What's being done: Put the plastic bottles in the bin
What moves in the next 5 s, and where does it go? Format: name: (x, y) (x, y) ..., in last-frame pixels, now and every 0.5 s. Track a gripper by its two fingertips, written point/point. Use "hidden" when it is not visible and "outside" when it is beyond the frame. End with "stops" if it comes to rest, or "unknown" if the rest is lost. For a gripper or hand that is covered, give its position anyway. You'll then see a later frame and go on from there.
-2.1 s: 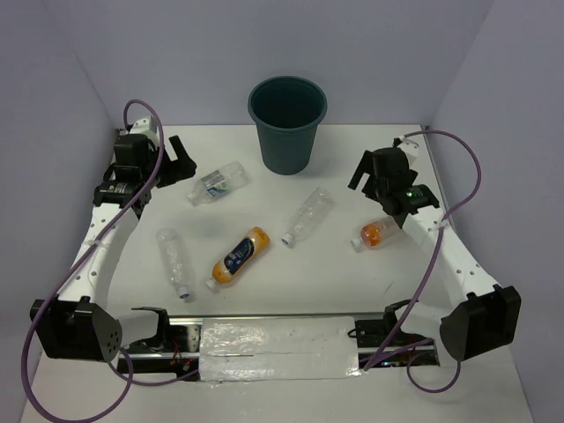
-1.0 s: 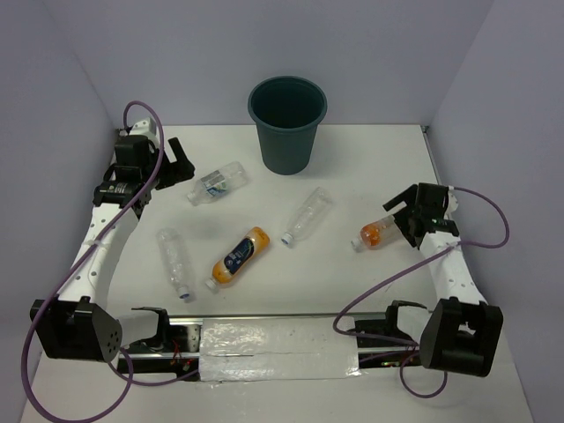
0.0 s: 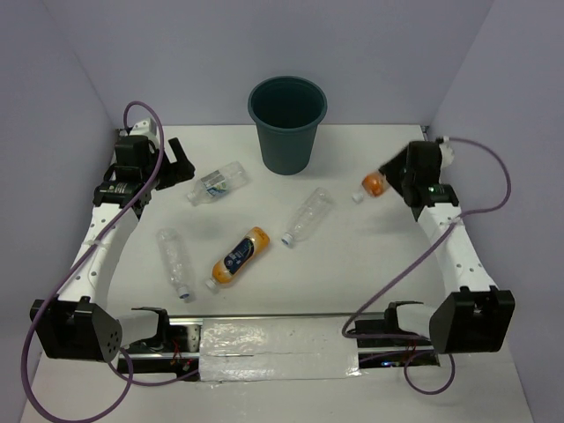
small orange bottle: (388, 176) (339, 55) (307, 73) (294, 99) (296, 119) (296, 119) (290, 118) (290, 118) hidden hidden (289, 117)
clear plastic bottle: (308, 216) (308, 216) (308, 216) (308, 216) (308, 216) (308, 217) (313, 199) (316, 139) (297, 84) (289, 106) hidden
robot's left gripper: (165, 175)/(193, 166) (159, 174)/(188, 165) (158, 177)/(188, 169) (157, 178)/(187, 170) (157, 178)/(187, 169) (158, 179)/(188, 170) (159, 182)/(189, 174) (161, 183)/(190, 174) (161, 184)/(190, 175) (154, 205)/(183, 192) (156, 251)/(183, 234)
robot's right gripper: (383, 167)/(394, 179) (328, 50)/(344, 60) (303, 67)/(320, 74) (282, 71)/(314, 80) (320, 161)/(349, 174) (296, 204)/(321, 217) (302, 215)/(316, 223) (321, 96)/(340, 107) (294, 65)/(313, 72) (278, 67)/(311, 74) (305, 72)/(341, 83)

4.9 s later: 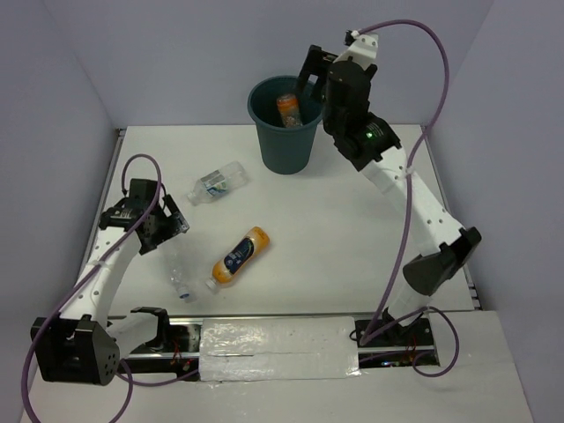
small orange bottle: (291, 116) (281, 121) stops
clear plastic bottle: (175, 263) (177, 261) (188, 225) (202, 97) (253, 56) (278, 78) (298, 106) stops
robot's left gripper: (156, 246)/(183, 229) (164, 265)/(189, 247) (178, 220)/(195, 208) (192, 90)/(211, 82) (249, 39)/(260, 34) (271, 73)/(284, 64) (251, 68)/(272, 64) (189, 148)/(216, 137) (198, 182)/(226, 184) (201, 178)/(227, 186) (206, 170)/(230, 180)
robot's right gripper: (305, 68)/(341, 79) (297, 106)/(330, 113) (297, 115)/(330, 123) (326, 152)/(356, 163) (341, 177)/(370, 189) (347, 183)/(377, 197) (343, 188)/(372, 200) (337, 189)/(366, 200) (330, 190)/(360, 200) stops

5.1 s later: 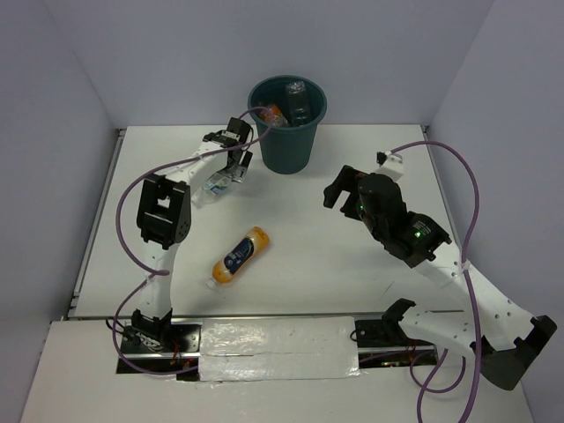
clear bottle with blue-green label: (219, 183) (216, 188) (224, 190) (238, 179) (252, 169) (254, 172) (265, 153) (286, 110) hidden hidden hidden
robot's left gripper: (207, 170)/(231, 179) (208, 179)/(229, 185) (214, 173)/(236, 176) (243, 157)/(258, 162) (251, 161)/(264, 165) (252, 164)/(264, 167) (246, 169)/(264, 172) (180, 148)/(208, 147) (169, 171)/(196, 162) (170, 178)/(197, 169) (180, 192)/(207, 183)
robot's right gripper: (327, 189)/(357, 199) (324, 190)/(355, 200) (324, 185)/(354, 195) (294, 163)/(324, 170) (258, 143)/(290, 151) (249, 142)/(282, 151) (258, 142)/(283, 148) (291, 78)/(318, 87) (290, 50)/(315, 58) (273, 86)/(304, 90) (273, 74)/(309, 79)

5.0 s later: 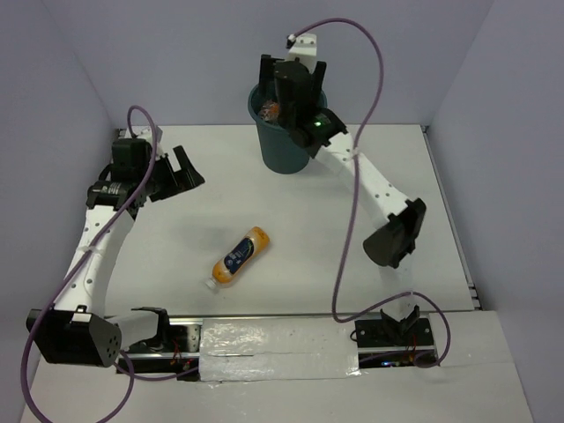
orange bottle with dark blue label: (239, 257) (239, 257) (239, 258) (249, 243) (268, 211) (275, 203) (277, 199) (287, 160) (303, 86) hidden hidden
robot's left gripper: (177, 189)/(204, 179) (215, 227)/(244, 233) (219, 251)/(246, 261) (238, 251)/(254, 257) (269, 203)/(281, 208) (274, 206)/(285, 210) (273, 205)/(285, 210) (241, 185)/(265, 192) (182, 162)/(210, 158) (185, 176)/(212, 170) (187, 180)/(213, 174)
robot's right gripper: (271, 76)/(306, 80) (325, 119)/(362, 128) (324, 137)/(360, 145) (323, 140)/(359, 147) (294, 150)/(325, 150) (274, 165)/(303, 165) (269, 170)/(287, 171) (289, 127)/(310, 131) (311, 33)/(335, 43) (286, 62)/(307, 65) (280, 69)/(301, 71)

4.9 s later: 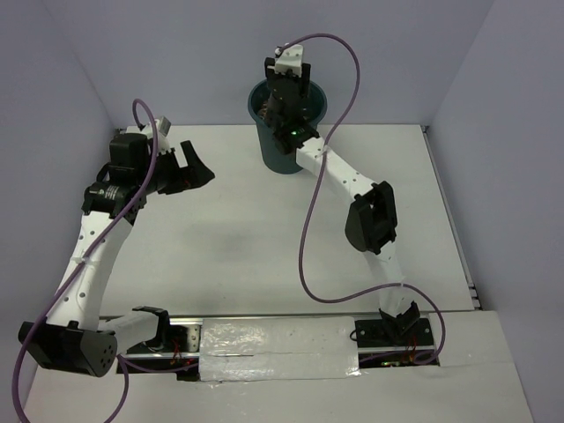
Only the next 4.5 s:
clear plastic bottle: hidden (302, 106) hidden hidden hidden hidden hidden (302, 118) stops
orange bottle with dark blue label: hidden hidden hidden hidden hidden (280, 93) (286, 95) (294, 99) stops
robot's left gripper: (186, 179)/(213, 174) (187, 180)/(213, 175) (189, 181)/(215, 176) (190, 182)/(216, 177) (190, 182)/(216, 177) (192, 181)/(217, 176) (192, 182)/(217, 177) (194, 181)/(219, 176) (194, 180)/(218, 176) (188, 159)/(214, 154)
robot's right gripper: (282, 67)/(303, 70) (279, 65)/(301, 67) (281, 75)/(303, 75) (278, 72)/(299, 74) (269, 77)/(290, 78) (265, 97)/(294, 94) (270, 99)/(300, 98) (306, 61)/(339, 68) (299, 77)/(332, 82) (374, 134)/(411, 146)

